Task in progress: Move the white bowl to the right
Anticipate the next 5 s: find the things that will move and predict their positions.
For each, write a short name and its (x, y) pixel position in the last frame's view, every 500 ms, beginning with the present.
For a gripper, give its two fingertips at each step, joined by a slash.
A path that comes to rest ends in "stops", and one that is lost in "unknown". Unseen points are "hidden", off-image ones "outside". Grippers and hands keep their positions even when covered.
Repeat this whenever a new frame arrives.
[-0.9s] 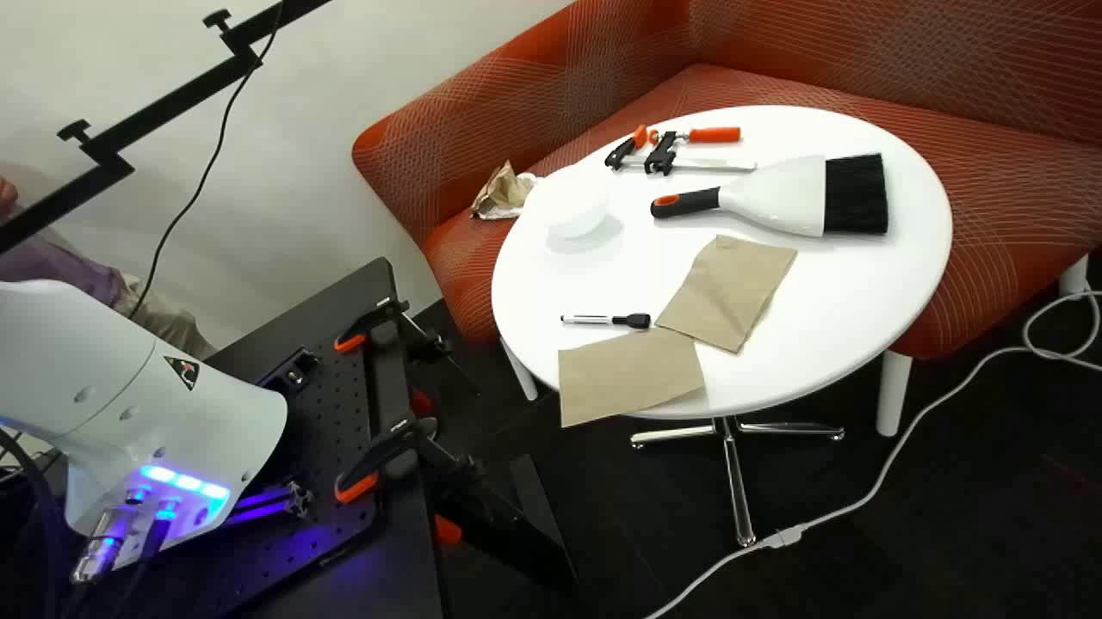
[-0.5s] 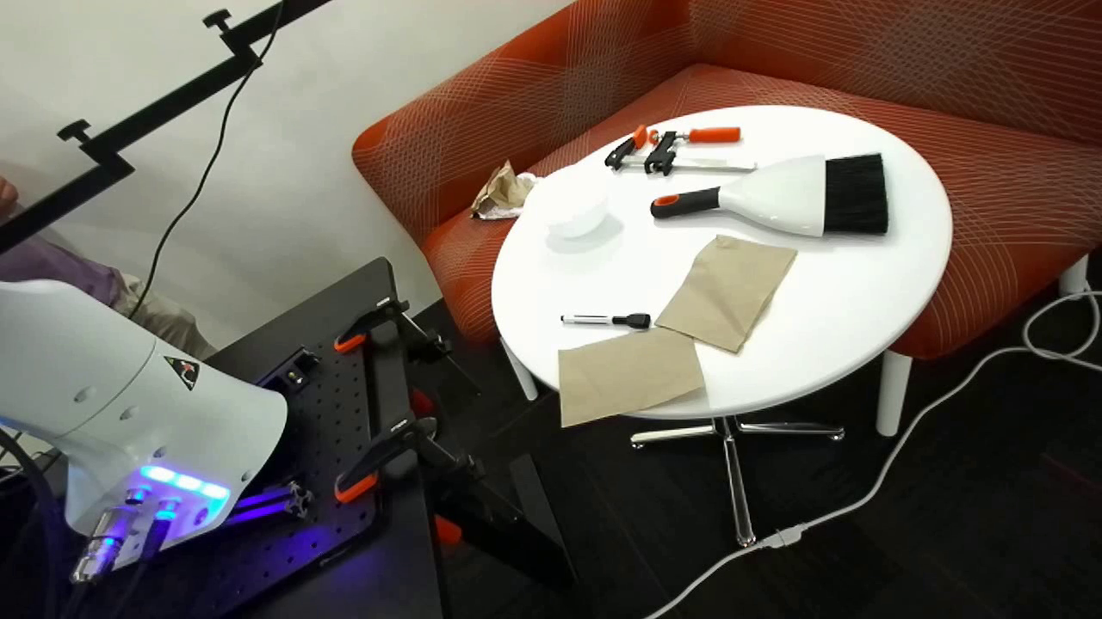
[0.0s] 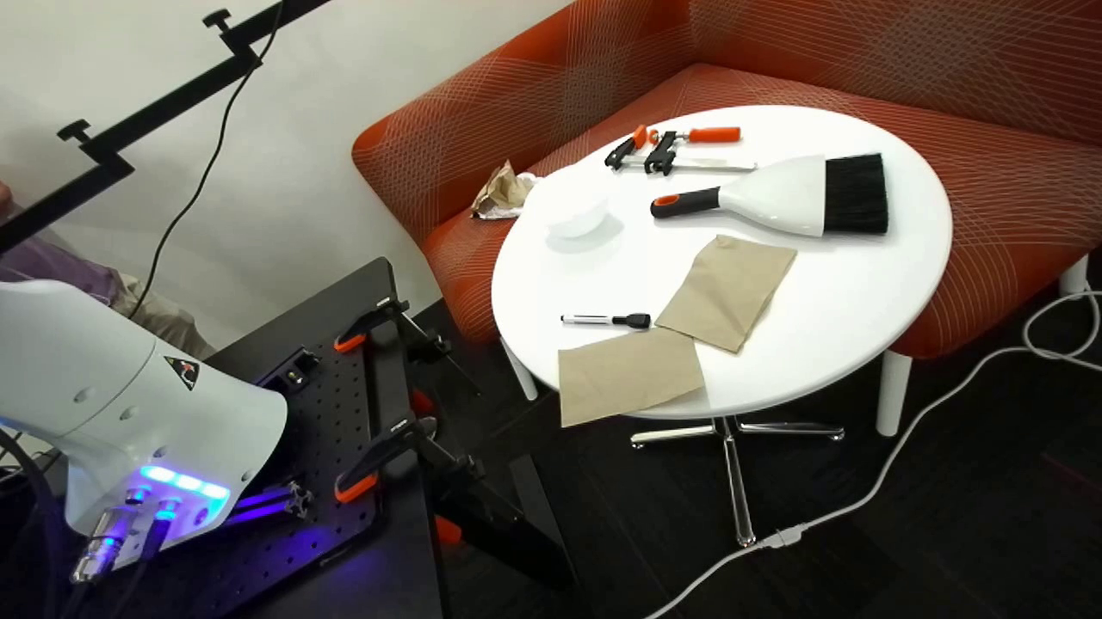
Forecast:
gripper: outside outside (567, 39)/(513, 20) (564, 61)/(513, 39) (564, 74)/(514, 50) (567, 139)/(524, 108) (582, 172)/(539, 143) (599, 187)/(556, 158) (609, 192)/(566, 162) (617, 208)/(576, 177) (618, 218)/(579, 185)

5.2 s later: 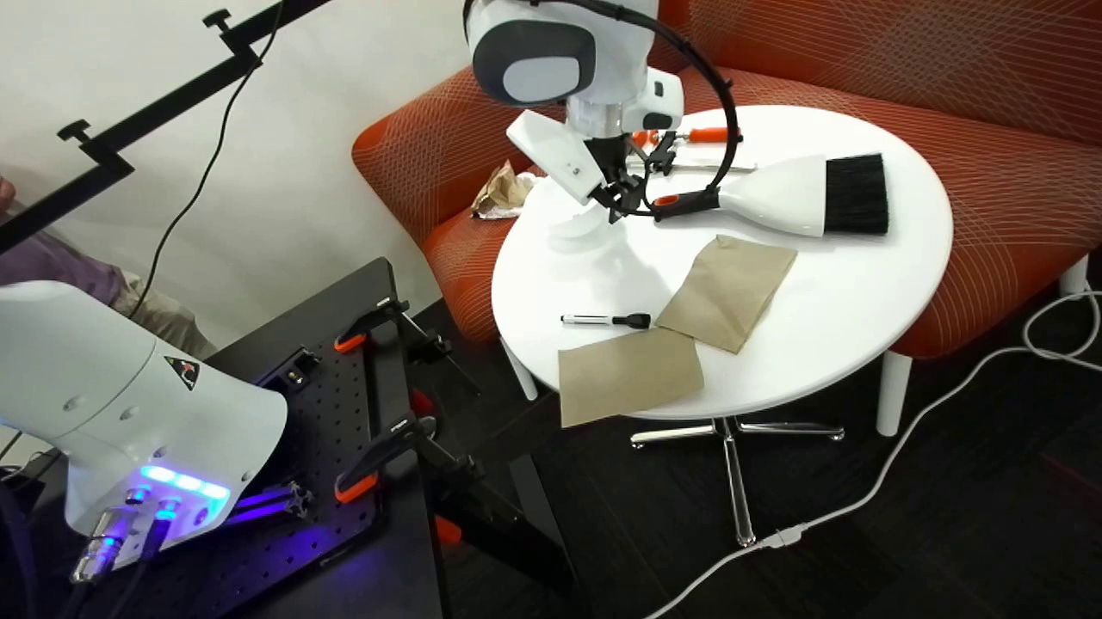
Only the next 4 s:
white bowl: (568, 201) (568, 201) (589, 195) (637, 193) (659, 203) (672, 214) (681, 218) stops
gripper: (615, 219)/(581, 190) (606, 213)/(595, 203) (620, 209)/(617, 207) (668, 203)/(665, 200) (698, 221)/(694, 218) (702, 231)/(698, 227) (708, 232)/(701, 225) (725, 228)/(692, 198) (684, 183)/(638, 146)

